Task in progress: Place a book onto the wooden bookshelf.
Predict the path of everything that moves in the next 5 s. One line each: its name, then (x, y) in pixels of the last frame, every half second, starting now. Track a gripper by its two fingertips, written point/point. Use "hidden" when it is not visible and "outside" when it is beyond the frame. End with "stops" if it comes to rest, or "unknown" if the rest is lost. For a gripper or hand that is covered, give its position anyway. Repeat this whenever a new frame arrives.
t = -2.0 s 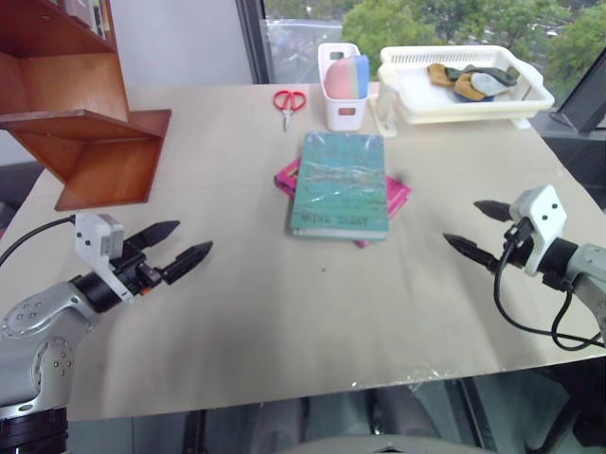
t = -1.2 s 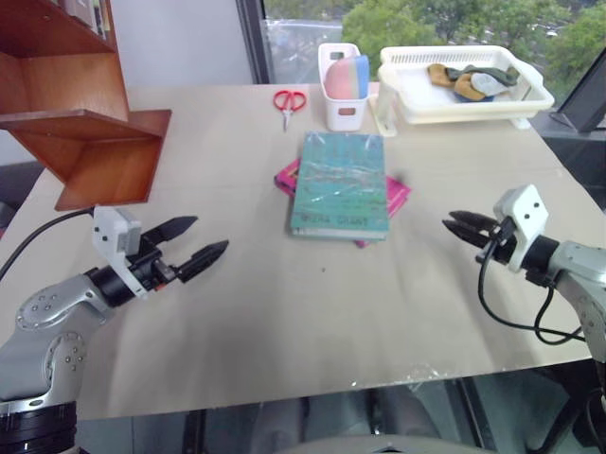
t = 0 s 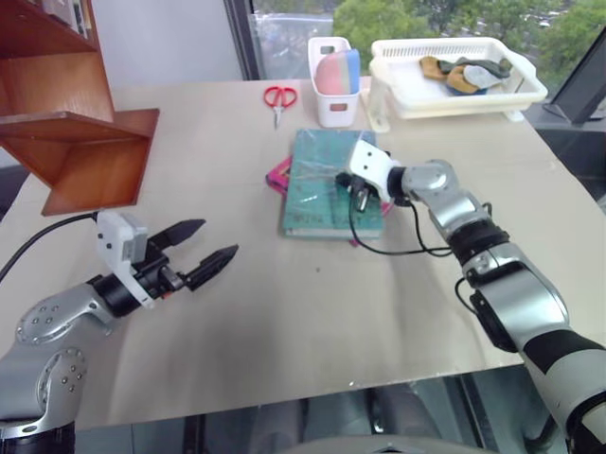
teal book: (334, 183) (334, 189) (323, 189) (325, 189) (322, 190) (313, 192) (305, 195) (303, 195) (308, 194) stops
pink book: (334, 186) (335, 186) (323, 185) (325, 185) (324, 185) (321, 187) (320, 189) (320, 189) (325, 190) stops
left gripper: (205, 220)/(239, 245) (203, 219)/(238, 243) (220, 225)/(248, 256) (226, 247)/(248, 293) (220, 242)/(245, 288) (215, 241)/(241, 285) (210, 242)/(235, 283) (203, 241)/(229, 279) (205, 240)/(232, 277) (207, 238)/(235, 274) (208, 232)/(235, 267)
right gripper: (336, 180)/(338, 176) (345, 151)/(347, 149) (396, 168)/(399, 165) (376, 171)/(378, 167) (375, 174)/(376, 170) (369, 176)/(371, 173) (365, 172)/(367, 169) (342, 185)/(343, 181) (342, 202)/(343, 198) (341, 219)/(342, 215) (334, 211)/(335, 207)

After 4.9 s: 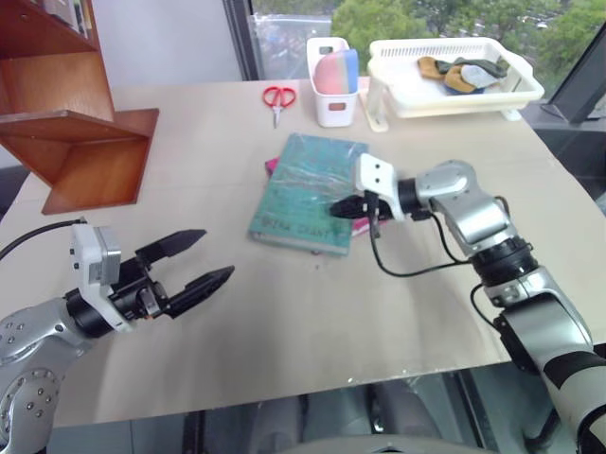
teal book: (311, 193) (313, 193) (314, 192) (317, 192) (322, 194) (333, 198) (339, 199) (340, 198) (336, 178) (302, 93) (237, 61)
pink book: (328, 190) (329, 190) (330, 189) (333, 189) (335, 190) (338, 191) (340, 190) (340, 190) stops
left gripper: (207, 231)/(235, 267) (208, 236)/(236, 270) (193, 209)/(226, 222) (261, 194)/(256, 210) (300, 204)/(282, 222) (306, 205)/(298, 227) (312, 201)/(308, 226) (315, 199)/(311, 221) (305, 190)/(300, 198) (258, 131)/(248, 122) (189, 86)/(183, 72)
right gripper: (329, 212)/(330, 208) (350, 205)/(351, 201) (349, 199)/(350, 190) (371, 230)/(387, 198) (397, 240)/(421, 206) (400, 241)/(426, 208) (400, 250)/(425, 215) (406, 269)/(429, 228) (405, 265)/(426, 222) (385, 226)/(405, 184) (365, 210)/(384, 169)

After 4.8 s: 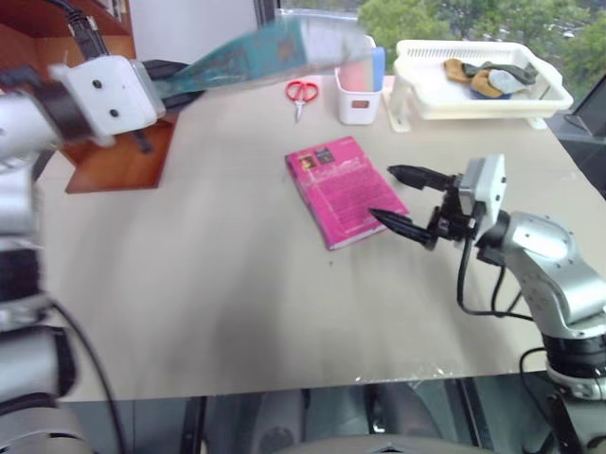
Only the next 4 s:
teal book: (263, 57) (198, 67) (133, 77) (83, 86) (90, 83) (97, 79) (81, 79) (70, 78) (78, 81)
left gripper: (208, 87)/(201, 68) (161, 85)/(155, 78) (114, 82)/(110, 87) (76, 76)/(74, 97) (135, 91)/(135, 108) (195, 106)/(195, 119) (192, 84)/(196, 94) (175, 90)/(185, 97) (226, 161)/(251, 173)
right gripper: (368, 209)/(387, 168) (361, 210)/(380, 170) (353, 212)/(372, 171) (348, 214)/(366, 174) (354, 204)/(373, 164) (360, 193)/(380, 154) (361, 162)/(386, 122) (359, 154)/(388, 115) (372, 219)/(397, 178)

